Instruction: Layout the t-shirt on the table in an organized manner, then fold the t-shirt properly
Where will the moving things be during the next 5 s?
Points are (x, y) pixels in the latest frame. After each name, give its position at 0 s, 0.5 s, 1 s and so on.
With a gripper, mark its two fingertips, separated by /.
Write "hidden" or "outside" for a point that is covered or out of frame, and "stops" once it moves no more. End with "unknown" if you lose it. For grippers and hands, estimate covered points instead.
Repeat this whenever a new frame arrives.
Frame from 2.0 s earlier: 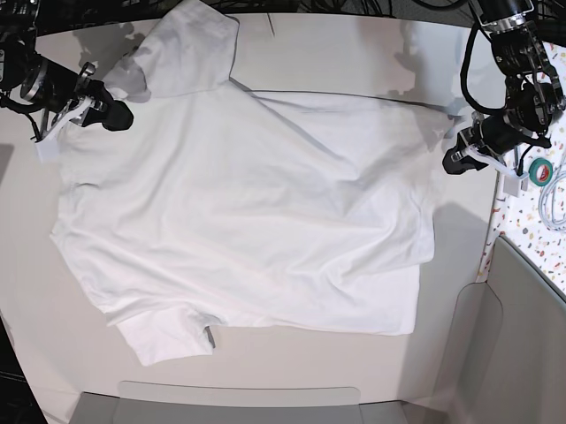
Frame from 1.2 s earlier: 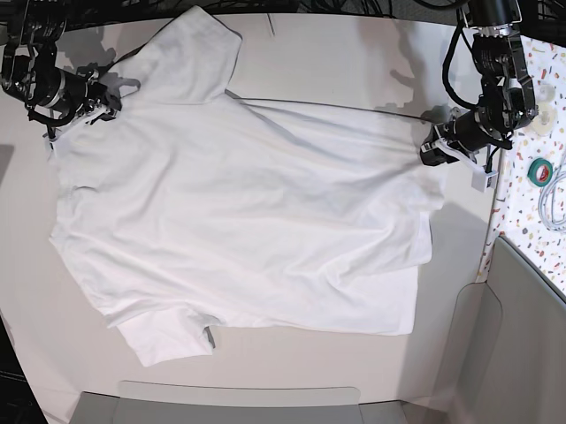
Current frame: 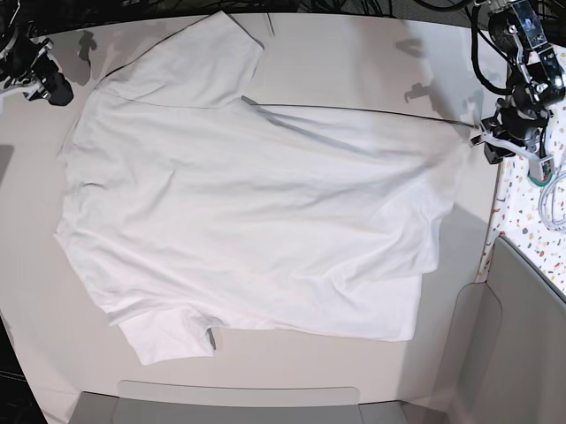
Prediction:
white t-shirt: (243, 201) (243, 201) (243, 201) (243, 201) (243, 201) (243, 201) (243, 201) (246, 199) (252, 189) (256, 178) (254, 171)
robot's left gripper: (502, 158)/(491, 163) (505, 144)/(495, 150) (504, 139)/(494, 145) (494, 115)/(487, 123) (479, 108)/(475, 119) (475, 130)/(470, 141) (459, 133)/(456, 145) (465, 138)/(465, 139) (471, 120)/(471, 121) (470, 97)/(470, 98) (469, 94)/(469, 95)
robot's right gripper: (76, 94)/(72, 88) (111, 73)/(109, 63) (149, 82)/(148, 72) (152, 74)/(152, 74) (152, 74)/(152, 74) (152, 74)/(152, 74) (152, 74)/(152, 74) (146, 77)/(145, 76) (143, 63)/(142, 63) (143, 44)/(143, 43) (124, 46)/(124, 45)

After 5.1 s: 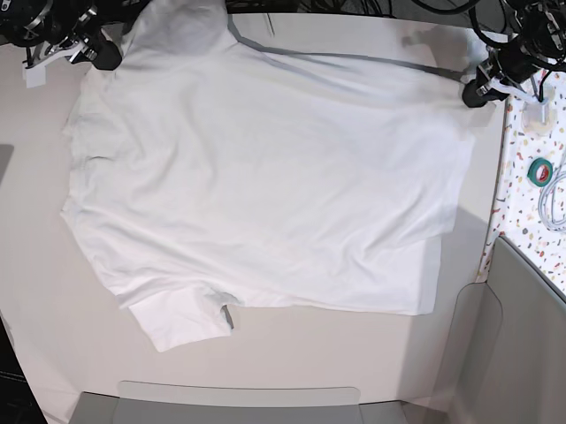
white t-shirt: (254, 170) (256, 183) (250, 193) (250, 207) (249, 211) stops
robot's left gripper: (471, 105)/(470, 106) (448, 147)/(448, 148) (456, 158)/(455, 158) (456, 177)/(455, 177) (463, 183)/(463, 183) (468, 174)/(458, 183) (467, 166)/(457, 174) (465, 158)/(456, 166) (463, 154)/(454, 162) stops
robot's right gripper: (123, 58)/(122, 58) (147, 137)/(146, 136) (140, 163)/(140, 163) (133, 192)/(132, 191) (129, 190)/(129, 189) (138, 193)/(125, 181) (145, 228)/(135, 215) (142, 193)/(131, 179) (142, 194)/(134, 181) (151, 160)/(142, 148) (138, 172)/(126, 162)

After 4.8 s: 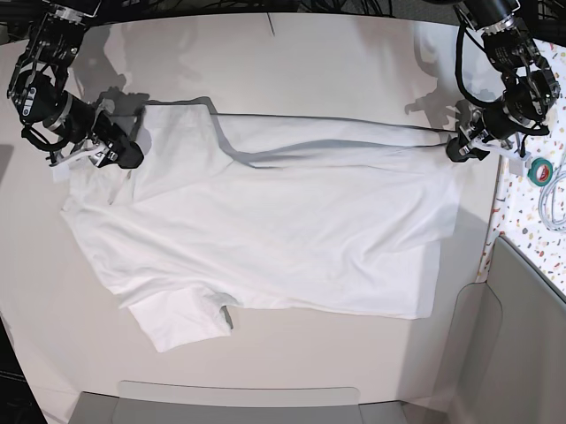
robot's right gripper: (142, 159)/(131, 147) (167, 146)/(155, 136) (161, 136)/(149, 126) (165, 132)/(151, 122) (156, 140)/(155, 140) (179, 194)/(178, 193) (213, 221)/(195, 206) (221, 270)/(205, 253) (186, 207)/(183, 205) (162, 186)/(162, 186) (212, 193)/(212, 193)

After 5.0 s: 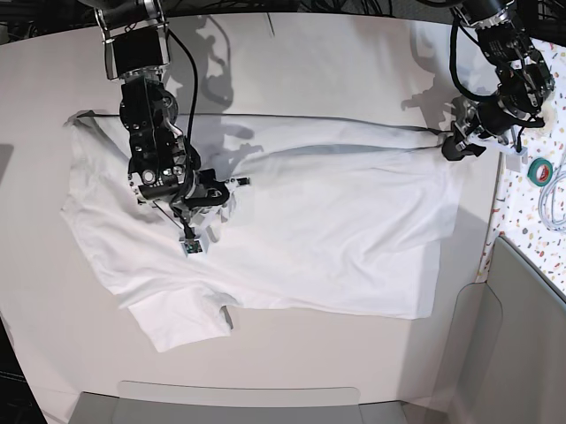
white t-shirt: (249, 215) (249, 215) (249, 215) (249, 215) (249, 215) (249, 215) (250, 212) (249, 211) (248, 210) (247, 209) (251, 193)
robot's left gripper: (456, 146)/(447, 154) (455, 145)/(447, 153) (455, 144)/(446, 152) (455, 144)/(446, 152) (455, 143)/(446, 151) (453, 142)/(445, 150) (467, 137)/(460, 148) (483, 104)/(481, 117) (449, 130)/(446, 142) (447, 153)/(447, 158) (468, 113)/(468, 114)
robot's right gripper: (212, 193)/(212, 193) (210, 245)/(210, 245) (166, 208)/(166, 208) (98, 123)/(96, 121) (95, 136)/(94, 115) (96, 137)/(95, 135) (94, 135)/(93, 133) (93, 132)/(92, 131) (93, 131)/(92, 129) (93, 131)/(92, 129) (86, 118)/(85, 116)

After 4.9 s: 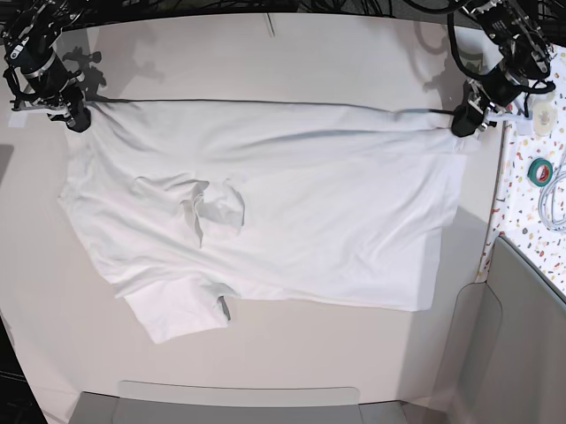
white t-shirt: (251, 201) (250, 164) (249, 141) stops
robot's left gripper: (464, 125)/(464, 127) (471, 80)/(471, 81) (469, 59)/(468, 60) (466, 56)/(465, 63) (486, 84)/(482, 89) (497, 200)/(490, 206) (460, 227)/(449, 239) (447, 222)/(437, 235) (425, 226)/(416, 239) (417, 224)/(416, 225) (418, 222)/(417, 223)
robot's right gripper: (90, 123)/(90, 121) (73, 80)/(72, 78) (72, 66)/(71, 64) (67, 72)/(61, 62) (19, 101)/(13, 89) (9, 197)/outside (63, 207)/(50, 198) (65, 210)/(52, 202) (67, 208)/(55, 200) (66, 228)/(55, 219) (111, 216)/(98, 214)

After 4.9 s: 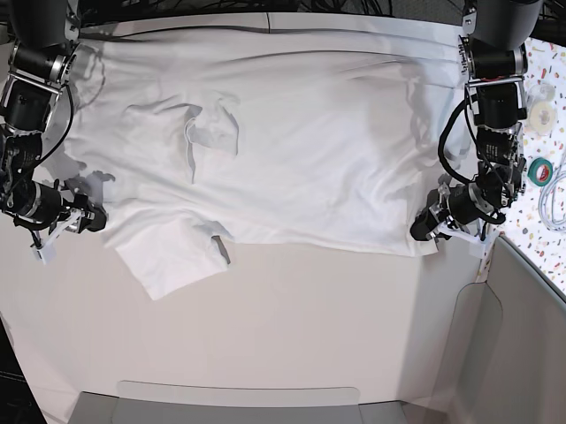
white t-shirt: (248, 139) (248, 139) (248, 139) (246, 138) (245, 133) (244, 121) (243, 110) (241, 103) (240, 101) (238, 98) (236, 94)
robot's left gripper: (417, 224)/(416, 225) (418, 221)/(417, 222) (418, 221)/(417, 222) (417, 226)/(416, 227) (412, 223)/(411, 223) (449, 201)/(447, 201) (448, 166)/(447, 166) (442, 146)/(441, 146) (442, 143)/(441, 144) (442, 144)/(441, 145) (442, 138)/(441, 138)
robot's right gripper: (107, 218)/(94, 214) (96, 214)/(84, 210) (113, 216)/(99, 212) (106, 208)/(104, 208) (95, 215)/(93, 216) (88, 190)/(85, 191) (75, 152)/(73, 152) (81, 137)/(79, 138) (82, 134)/(79, 135) (60, 129)/(57, 131) (74, 101)/(71, 102)

